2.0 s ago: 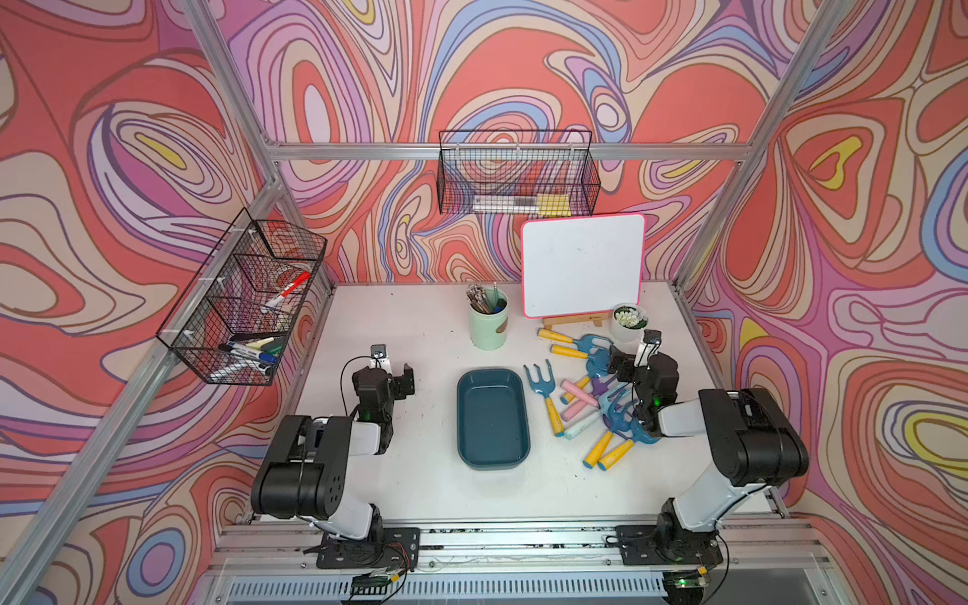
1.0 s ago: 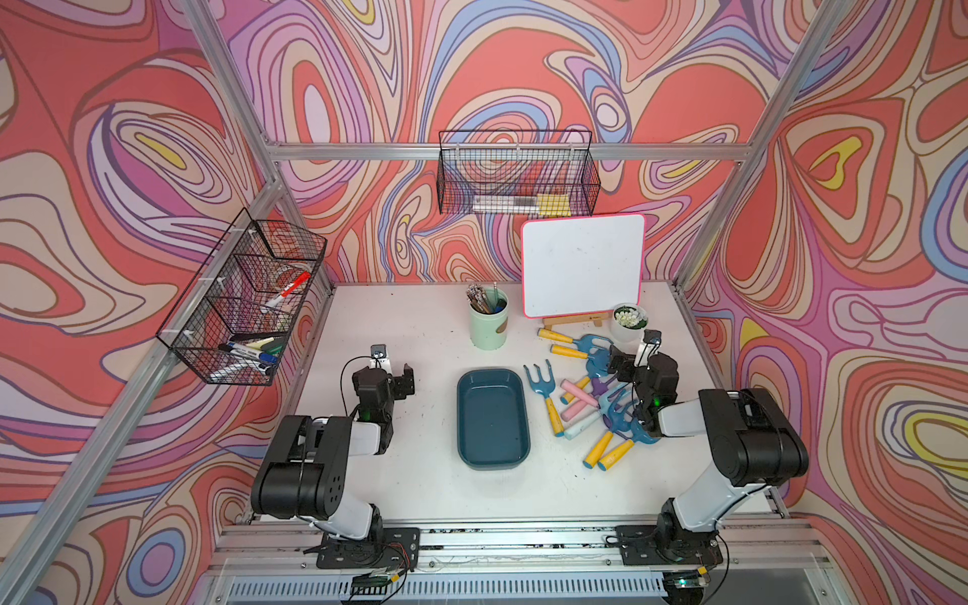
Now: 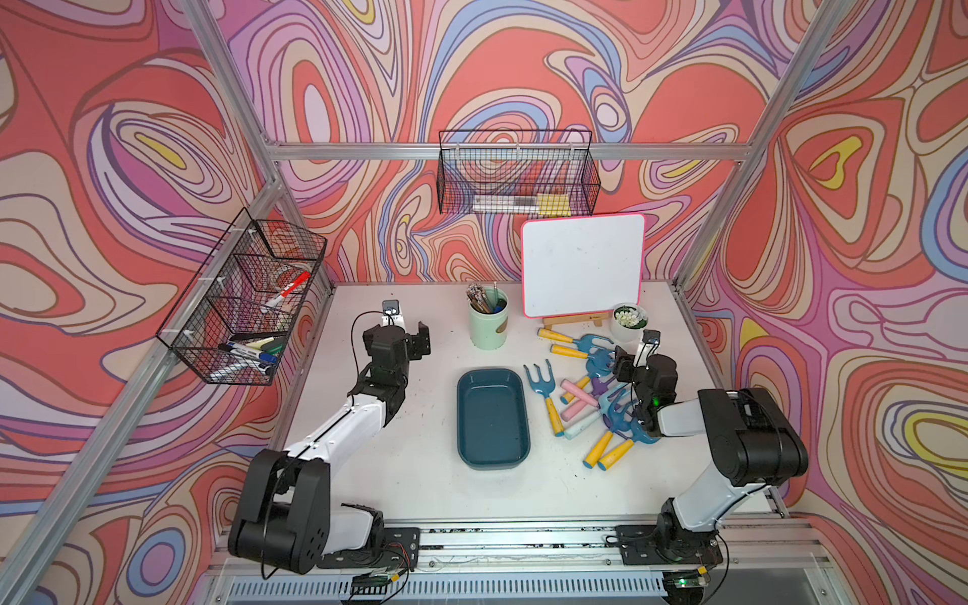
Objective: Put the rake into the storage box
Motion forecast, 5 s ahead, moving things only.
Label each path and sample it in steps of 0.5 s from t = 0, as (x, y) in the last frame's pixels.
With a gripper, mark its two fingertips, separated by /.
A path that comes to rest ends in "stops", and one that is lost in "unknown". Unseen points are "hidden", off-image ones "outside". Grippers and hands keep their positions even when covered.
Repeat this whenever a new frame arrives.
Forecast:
blue fork with yellow handle: (546, 396) (546, 396) (546, 396) (546, 396) (546, 386) (546, 347) (525, 357) (507, 364) (482, 386) (470, 413) (479, 420)
robot's left gripper: (381, 327)/(420, 324) (435, 338)/(471, 338) (461, 347)/(496, 350) (445, 345)/(482, 346) (453, 355)/(488, 355) (485, 343)/(514, 347) (514, 355)/(532, 355) (522, 352)/(525, 352) (477, 381)/(484, 381) (473, 417)/(479, 417) (480, 415)/(487, 415)
robot's right gripper: (617, 349)/(640, 350) (600, 297)/(620, 301) (532, 385)/(550, 382) (547, 416)/(560, 414) (551, 412)/(558, 412) (546, 362)/(551, 364) (524, 368)/(527, 370) (511, 373)/(515, 374) (518, 365)/(529, 367) (522, 369)/(535, 371) (526, 373)/(539, 376)

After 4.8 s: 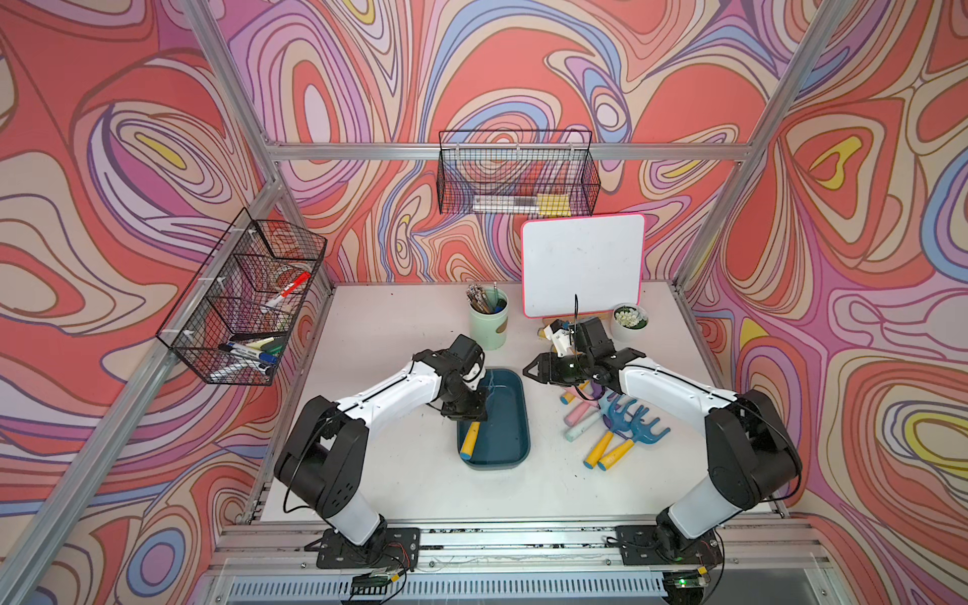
dark teal storage box: (493, 417) (491, 417) (490, 417) (490, 414) (491, 400) (497, 394) stops
blue fork with yellow handle: (476, 420) (485, 420) (492, 420) (492, 417) (493, 401) (499, 395) stops
robot's left gripper: (479, 419)/(486, 419) (466, 416)/(492, 417) (447, 390)/(470, 391) (454, 411)/(458, 412) (459, 382)/(461, 382) (465, 377)/(484, 380) stops
robot's right gripper: (525, 373)/(538, 375) (527, 375)/(541, 377) (526, 375)/(539, 377) (525, 376)/(539, 378) (532, 374)/(547, 377) (558, 363)/(576, 370) (591, 350)/(607, 364) (588, 367)/(603, 380) (589, 362)/(604, 372) (605, 352)/(623, 362) (599, 426)/(619, 434)

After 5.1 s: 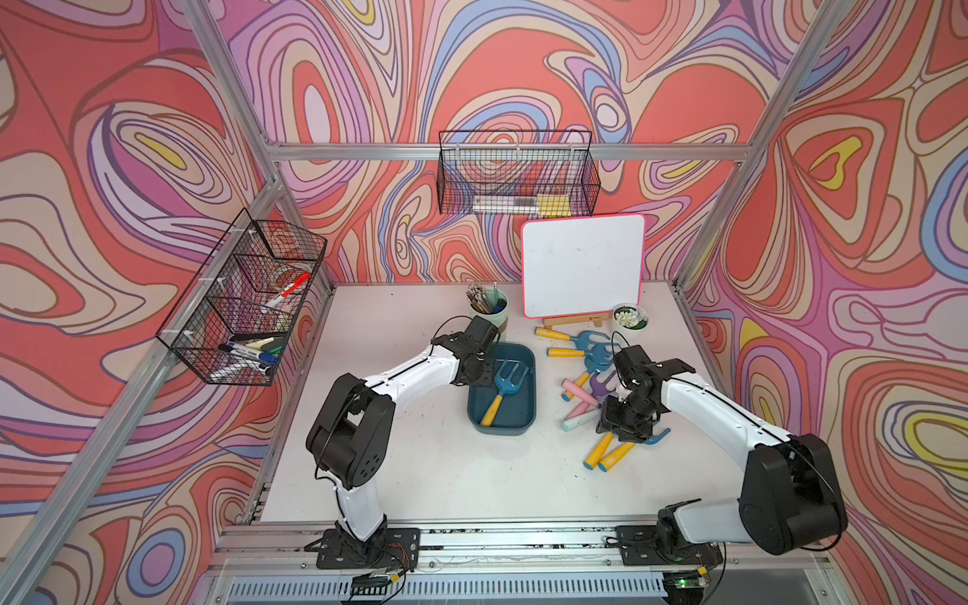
blue rake with yellow handle: (611, 431) (610, 431) (600, 424) (575, 378) (555, 366) (549, 374) (544, 378) (522, 389) (513, 389) (508, 387) (505, 387)
robot's left gripper: (467, 374)/(489, 377) (467, 375)/(488, 377) (474, 370)/(497, 373) (520, 364)/(542, 367) (543, 359)/(555, 359) (553, 358)/(559, 357) (546, 365)/(549, 364) (522, 379)/(523, 379) (506, 376)/(507, 376) (498, 386)/(516, 379) (484, 365)/(505, 360)
robot's right gripper: (599, 432)/(619, 439) (594, 439)/(608, 445) (597, 430)/(603, 433) (565, 379)/(570, 382) (547, 376)/(550, 379) (542, 381)/(545, 384) (539, 386)/(542, 389) (536, 373)/(547, 379) (538, 373)/(550, 379) (541, 374)/(553, 380) (571, 390)/(590, 396)

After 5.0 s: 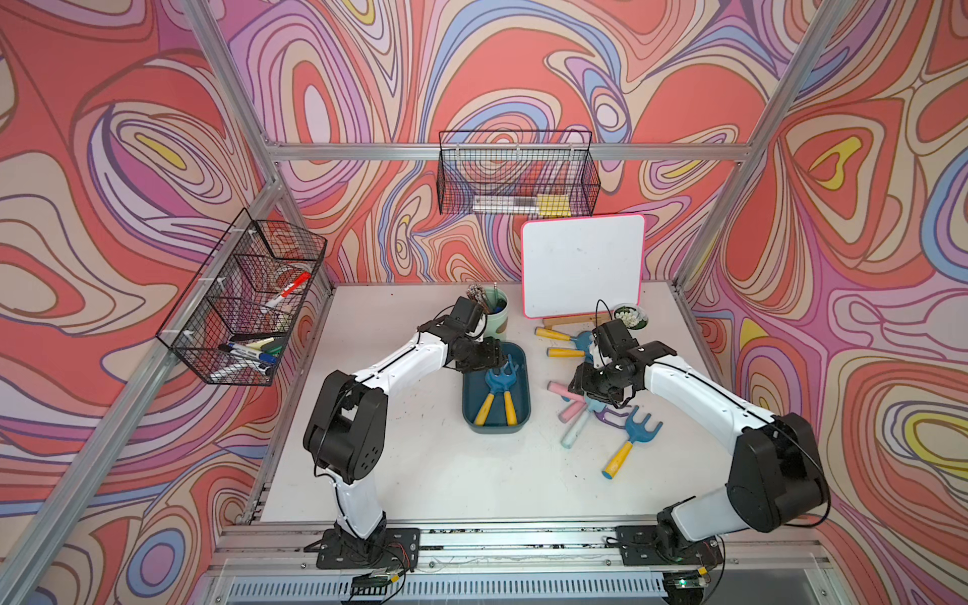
light blue fork with pale handle: (587, 413) (587, 413) (582, 408) (567, 361) (546, 351) (538, 356) (513, 374) (497, 382) (501, 386) stops
robot's left gripper: (484, 365)/(505, 360) (485, 364)/(507, 360) (504, 372)/(527, 374) (527, 380)/(546, 382) (539, 379)/(555, 381) (537, 382)/(544, 383) (508, 405)/(515, 405) (494, 409)/(501, 409) (493, 405)/(514, 402) (483, 364)/(508, 363) (483, 364)/(507, 364)
robot's right gripper: (571, 390)/(590, 396) (575, 418)/(591, 424) (577, 415)/(582, 417) (560, 371)/(565, 374) (537, 360)/(541, 362) (534, 363)/(539, 366) (541, 346)/(556, 353) (543, 350)/(558, 357) (546, 356)/(562, 363) (601, 412)/(622, 420) (612, 447)/(632, 456)

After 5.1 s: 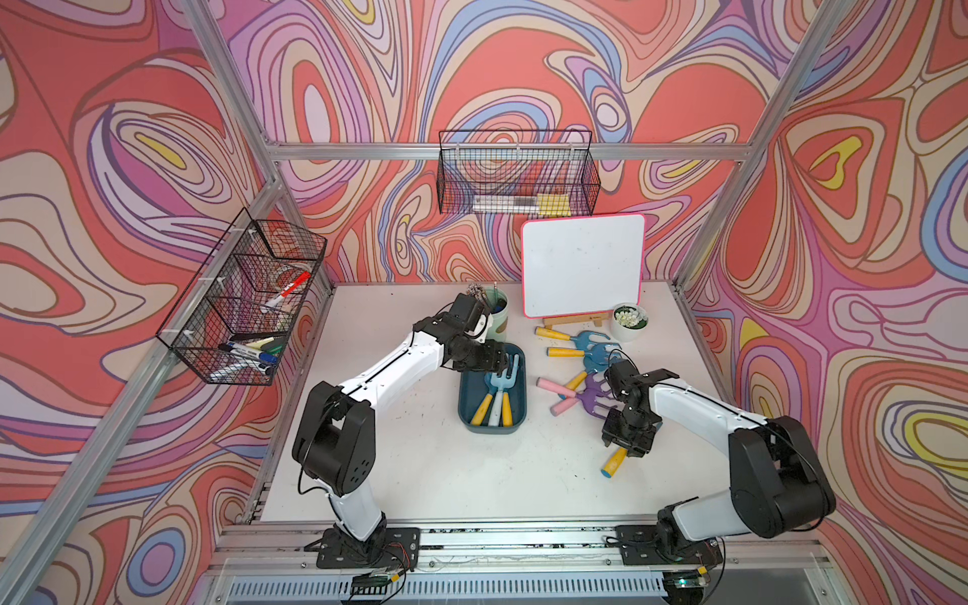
blue rake with yellow handle: (632, 442) (623, 437) (602, 390) (572, 360) (545, 356) (531, 363) (508, 378) (495, 386) stops
robot's left gripper: (483, 365)/(508, 365) (491, 368)/(514, 370) (514, 372)/(537, 375) (529, 385)/(549, 390) (528, 386)/(547, 391) (530, 387)/(537, 388) (500, 410)/(509, 411) (488, 419)/(501, 420) (476, 393)/(502, 394) (461, 369)/(490, 369) (462, 373)/(490, 372)
robot's right gripper: (609, 445)/(628, 454) (610, 447)/(618, 451) (595, 384)/(601, 388) (554, 364)/(560, 368) (533, 365)/(538, 368) (528, 368)/(534, 371) (528, 363)/(545, 370) (531, 366)/(548, 373) (536, 368)/(554, 375) (566, 382)/(585, 391) (567, 393)/(585, 401)

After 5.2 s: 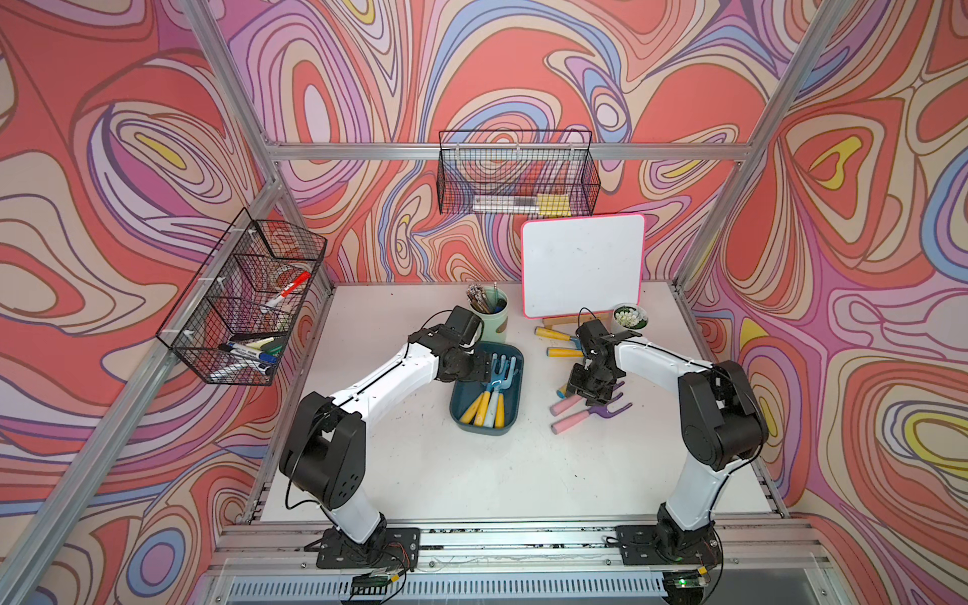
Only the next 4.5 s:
purple rake with pink handle: (585, 395) (587, 397) (574, 388) (556, 368) (548, 359) (529, 364) (489, 379) (466, 380) (469, 375) (474, 382)
blue tool with yellow handle: (588, 372) (580, 368) (557, 358) stops
blue tool with yellow handle: (584, 354) (578, 352) (553, 342) stops
blue tool with yellow handle: (572, 339) (567, 337) (546, 330) stops
robot's left gripper: (463, 373)/(490, 373) (472, 380)/(500, 381) (495, 382)/(524, 385) (522, 382)/(546, 386) (536, 384)/(551, 386) (531, 390)/(538, 392) (485, 405)/(493, 406) (452, 402)/(461, 405) (455, 396)/(464, 399) (458, 401)/(470, 405)
robot's right gripper: (568, 396)/(586, 404) (576, 405)/(582, 408) (571, 399)/(576, 402) (549, 380)/(553, 383) (541, 367)/(545, 370) (536, 366)/(545, 373) (538, 364)/(550, 372) (539, 367)/(551, 375) stops

